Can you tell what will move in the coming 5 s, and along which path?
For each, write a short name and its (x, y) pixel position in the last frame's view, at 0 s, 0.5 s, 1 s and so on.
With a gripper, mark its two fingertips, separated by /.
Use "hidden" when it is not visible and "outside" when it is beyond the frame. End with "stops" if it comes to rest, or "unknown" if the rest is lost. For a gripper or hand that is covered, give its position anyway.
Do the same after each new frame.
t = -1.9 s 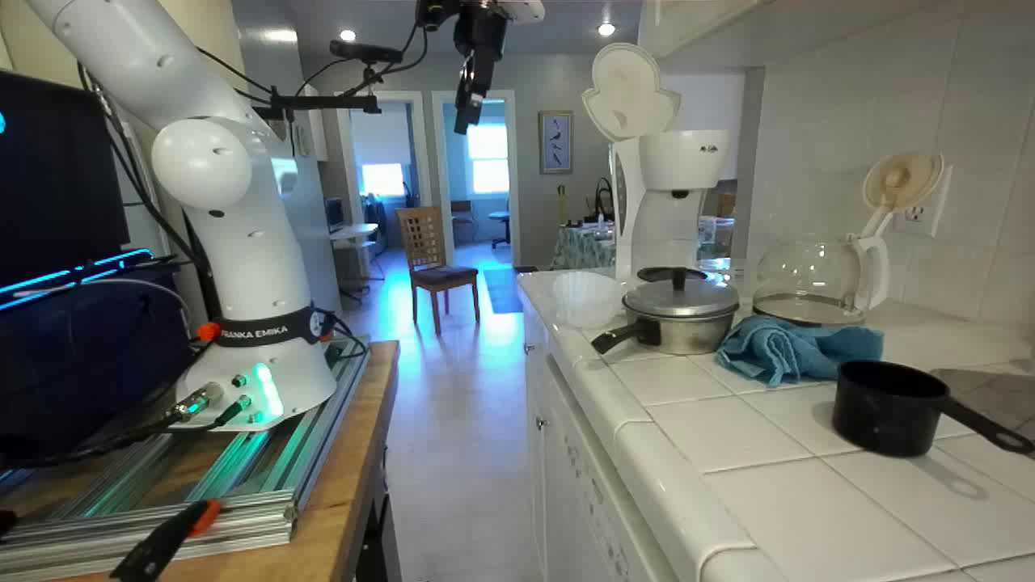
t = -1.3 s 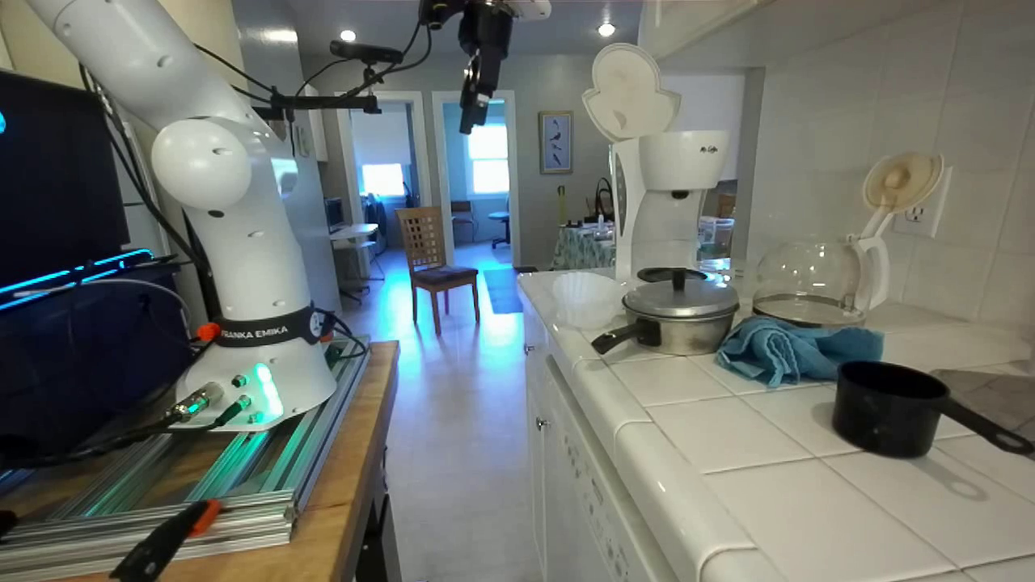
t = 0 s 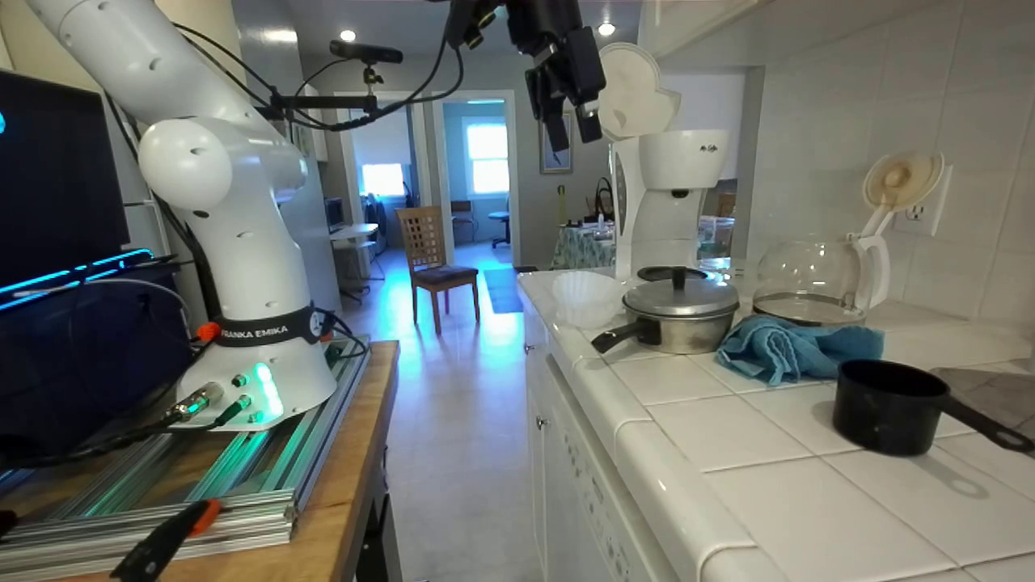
gripper: (593, 141)/(564, 151) (618, 117)/(588, 133) (649, 113)/(623, 127) (728, 96)/(684, 118) (783, 122)/(723, 133) (799, 115)/(732, 131) (804, 136)/(742, 139) (850, 173)/(776, 170) (872, 239)/(794, 221) (870, 279)/(797, 249) (860, 309)/(791, 273)

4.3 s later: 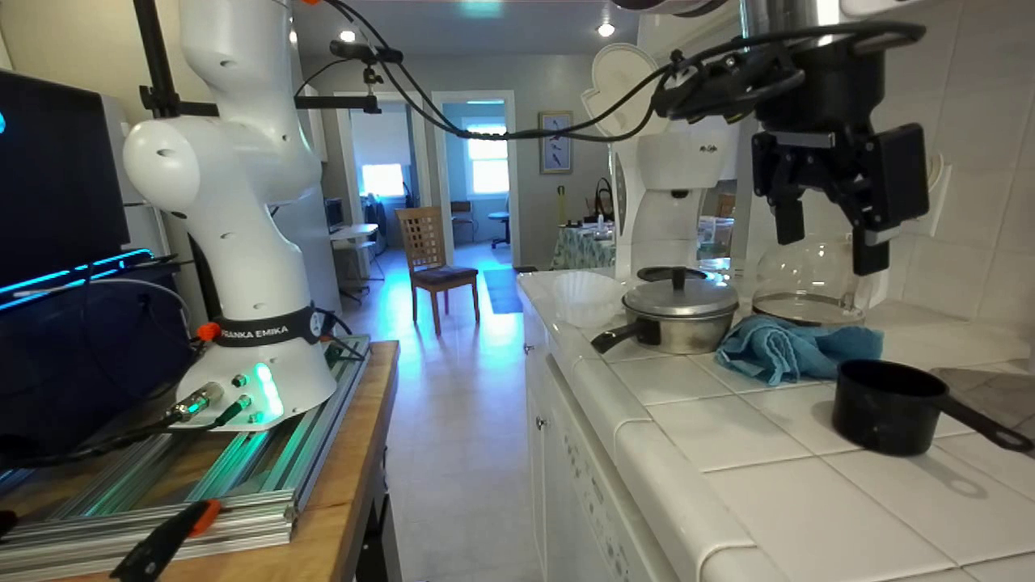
gripper: (867, 272)/(793, 245) (867, 299)/(796, 264) (854, 327)/(786, 286) (859, 353)/(791, 307) (884, 359)/(810, 314) (883, 367)/(810, 322) (875, 370)/(817, 333) (880, 388)/(804, 342) (886, 387)/(808, 342) (894, 366)/(815, 326) (883, 380)/(805, 338)

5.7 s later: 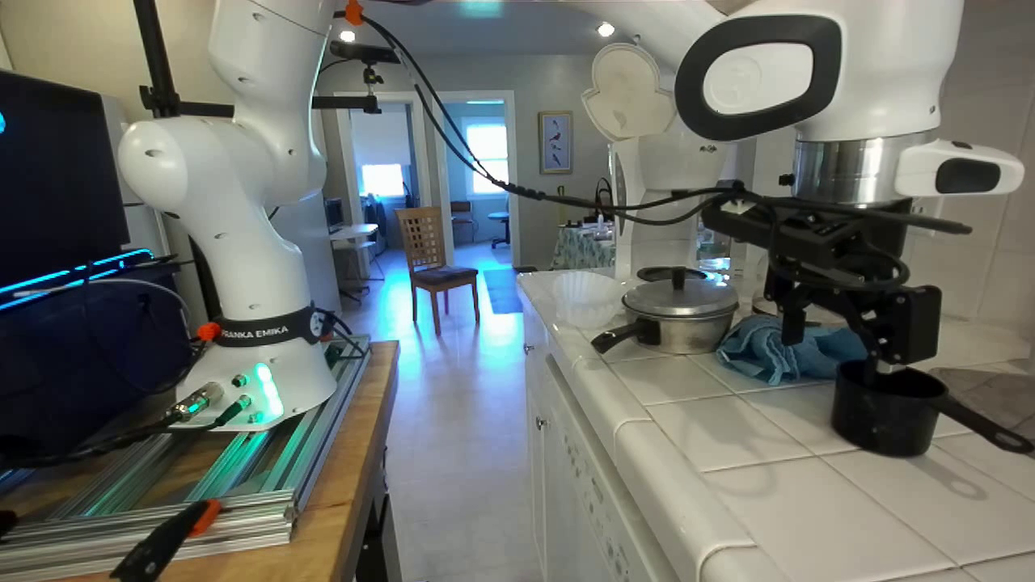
gripper: (870, 391)/(793, 347) (876, 373)/(794, 336) (846, 379)/(768, 341) (831, 388)/(756, 347) (826, 387)/(751, 347) (861, 362)/(777, 328) (859, 384)/(776, 346) (861, 392)/(776, 353) (848, 397)/(766, 355) (831, 403)/(754, 359) (827, 408)/(751, 363)

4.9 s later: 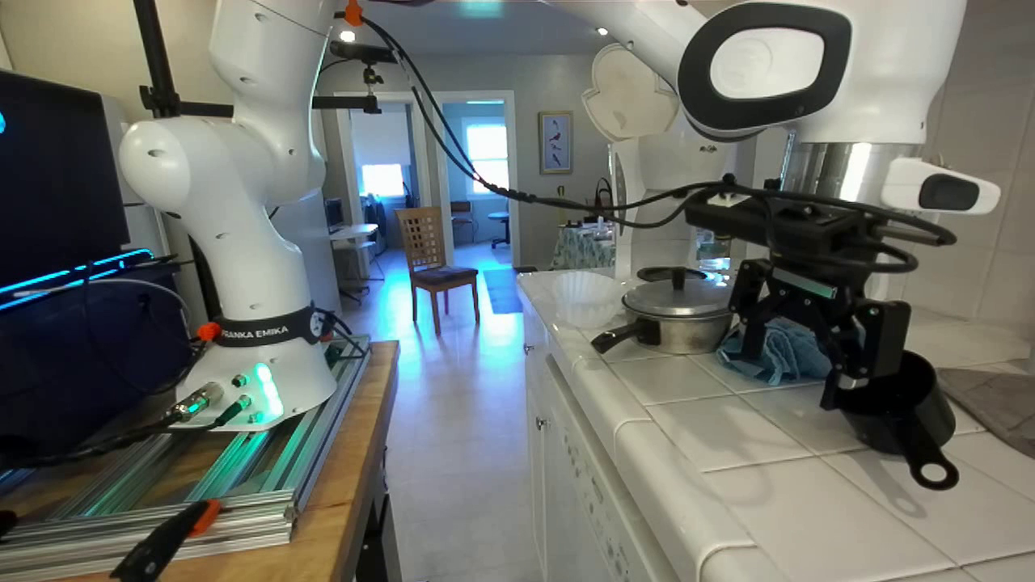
black measuring cup: (899, 407) (897, 409) (893, 409) (916, 414) (930, 417) stops
gripper: (828, 407)/(752, 362) (825, 409)/(750, 364) (812, 407)/(740, 362) (807, 408)/(736, 363) (829, 399)/(753, 356) (907, 366)/(810, 333) (894, 394)/(801, 354) (892, 401)/(799, 359) (895, 386)/(801, 348) (890, 391)/(798, 352) (870, 392)/(782, 351)

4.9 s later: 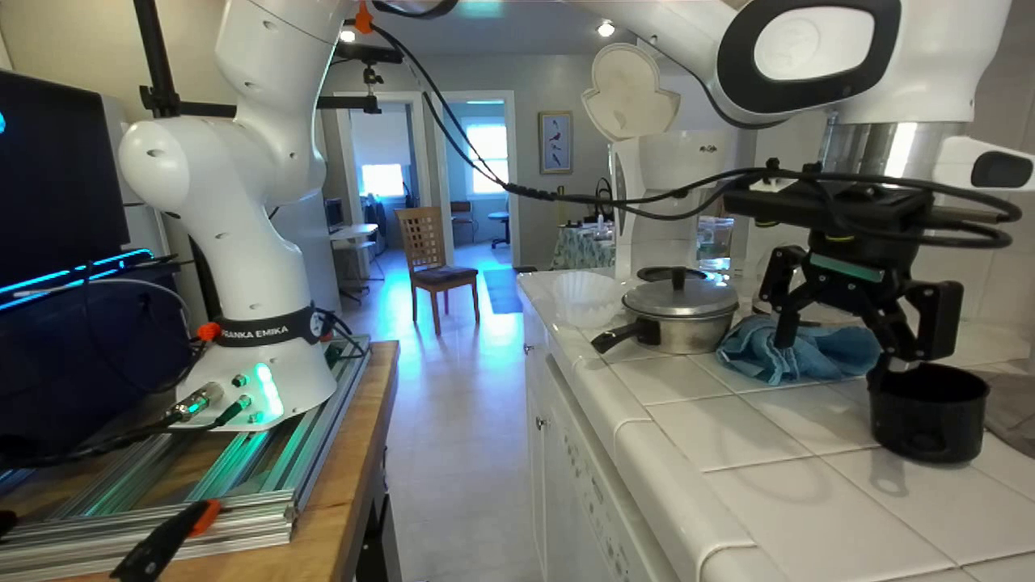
black measuring cup: (927, 414) (922, 410) (900, 412) (894, 411) (880, 411) (867, 413) stops
gripper: (874, 392)/(785, 351) (857, 402)/(773, 358) (849, 415)/(767, 368) (856, 404)/(772, 361) (844, 380)/(761, 344) (824, 370)/(746, 336) (828, 337)/(756, 311) (831, 301)/(761, 281) (823, 289)/(765, 262) (913, 281)/(828, 271) (914, 315)/(820, 304)

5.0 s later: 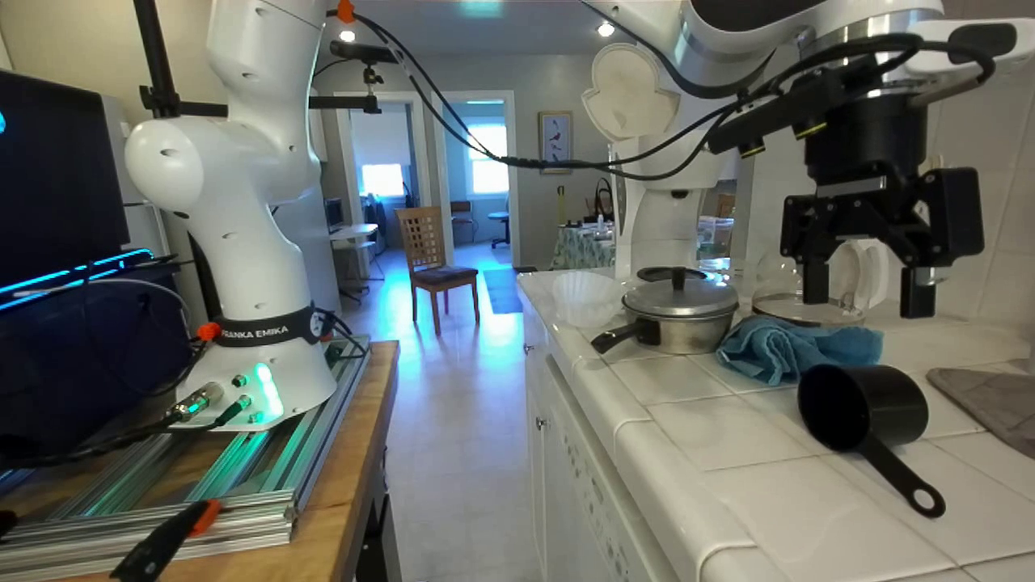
black measuring cup: (865, 414) (865, 414) (870, 415) (900, 423) (919, 435) stops
blue cloth: (796, 351) (796, 351) (796, 351) (796, 351) (796, 351) (796, 351) (796, 351) (795, 351) (792, 353) (774, 351) (752, 361)
gripper: (914, 315)/(820, 304) (888, 361)/(797, 339) (872, 391)/(792, 368) (893, 380)/(848, 371) (907, 378)/(884, 374) (909, 320)/(842, 311) (856, 352)/(798, 322) (810, 364)/(777, 327) (794, 366)/(781, 350) (763, 344)/(759, 340) (751, 347)/(745, 344)

